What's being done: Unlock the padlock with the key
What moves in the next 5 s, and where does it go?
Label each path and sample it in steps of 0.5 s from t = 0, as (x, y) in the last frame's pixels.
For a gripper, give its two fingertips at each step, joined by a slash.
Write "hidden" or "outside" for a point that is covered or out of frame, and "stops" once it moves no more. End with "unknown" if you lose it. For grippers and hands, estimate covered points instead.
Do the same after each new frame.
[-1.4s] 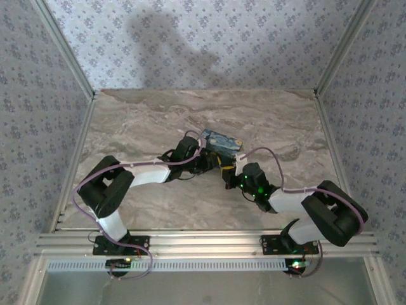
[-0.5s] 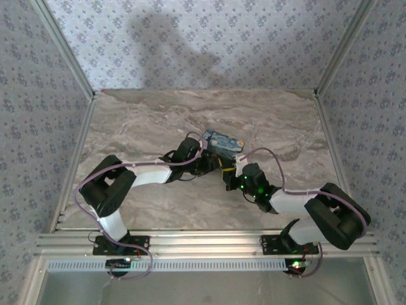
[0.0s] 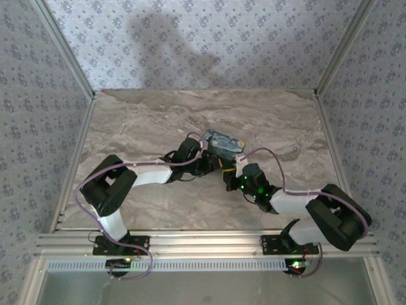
blue Starry Night box: (223, 148) (224, 148) (224, 148) (224, 147) (223, 148) (221, 148) (217, 148) (213, 149) stops
robot's left gripper: (217, 167)/(220, 165) (217, 167)/(220, 166) (218, 167)/(221, 165) (218, 165)/(220, 164) (217, 165)/(220, 164) (215, 168)/(218, 166) (204, 165)/(207, 163) (205, 167)/(208, 165) stops

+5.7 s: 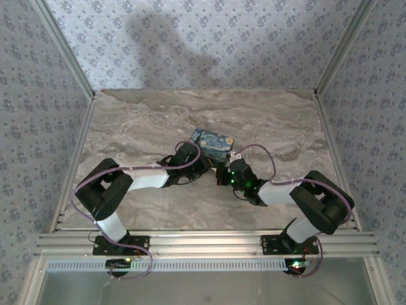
robot's left gripper: (207, 168)/(210, 166) (207, 167)/(210, 165) (208, 167)/(210, 165) (207, 168)/(210, 166) (208, 166)/(210, 164) (208, 167)/(211, 164) (201, 172)/(209, 165) (190, 169)/(198, 160) (198, 170)/(203, 163) (203, 166)/(207, 162) (206, 165)/(207, 164)

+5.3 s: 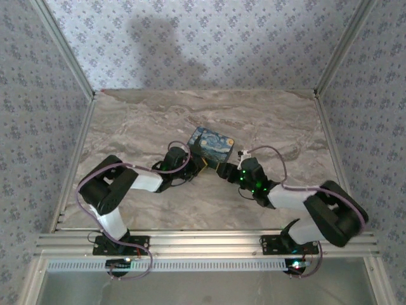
robot's left gripper: (205, 165)/(206, 164) (202, 165)/(203, 164) (203, 164)/(203, 163) (203, 165)/(204, 164) (203, 164)/(204, 163) (204, 164)/(204, 163) (204, 163)/(204, 162) (204, 163)/(204, 162) (204, 165)/(205, 163) (199, 169)/(205, 161) (176, 161)/(184, 152)
robot's right gripper: (218, 166)/(226, 168) (222, 162)/(240, 151) (212, 183)/(223, 163) (209, 179)/(216, 165) (208, 173)/(212, 164) (207, 169)/(209, 165) (207, 167)/(208, 166) (207, 166)/(208, 166) (208, 168)/(209, 168) (212, 175)/(212, 174) (212, 175)/(215, 174)

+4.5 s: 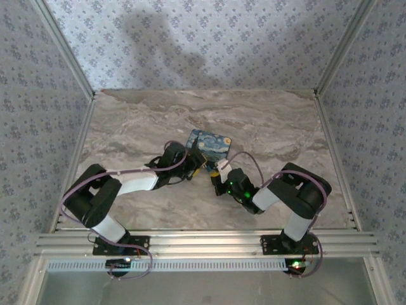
robot's left gripper: (199, 169)/(205, 161) (176, 161)/(184, 151) (180, 147)/(190, 140) (184, 151)/(194, 146) (184, 157)/(194, 152) (188, 150)/(197, 146) (199, 149)/(206, 146) stops
robot's right gripper: (212, 175)/(212, 174) (212, 175)/(215, 174) (213, 170)/(220, 168) (213, 161)/(221, 160) (217, 159)/(224, 159) (214, 161)/(221, 160) (210, 160)/(216, 159) (207, 161)/(211, 161) (208, 161)/(211, 161) (210, 161)/(211, 161) (214, 161)/(215, 161)

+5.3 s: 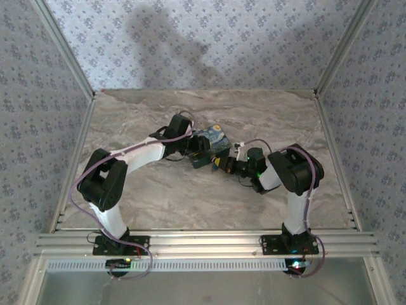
small teal padlock: (214, 165) (216, 162) (219, 161) (228, 158) (230, 171) (225, 196) (217, 198) (208, 200) (202, 201) stops
small silver key: (213, 171) (214, 168) (217, 167) (226, 163) (229, 176) (226, 201) (218, 203) (210, 205) (204, 207) stops
robot's left gripper: (202, 151)/(209, 148) (204, 151)/(211, 148) (205, 152)/(212, 148) (199, 151)/(210, 147) (177, 146)/(192, 143) (154, 158)/(174, 155) (150, 162)/(169, 158) (149, 163)/(169, 159) (123, 149)/(145, 142) (106, 158)/(130, 154) (111, 160)/(133, 157)
robot's right gripper: (216, 160)/(217, 161) (218, 158)/(219, 158) (221, 155)/(221, 155) (233, 151)/(233, 152) (234, 156)/(235, 156) (224, 191)/(225, 191) (207, 197)/(207, 196) (201, 188)/(210, 184) (240, 148)/(262, 146) (272, 152)/(295, 156) (266, 148)/(288, 147)

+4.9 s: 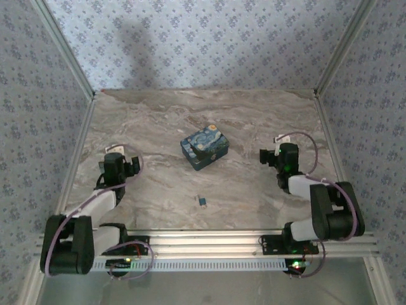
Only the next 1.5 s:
robot's left gripper: (110, 162)/(132, 158) (118, 149)/(139, 147) stops

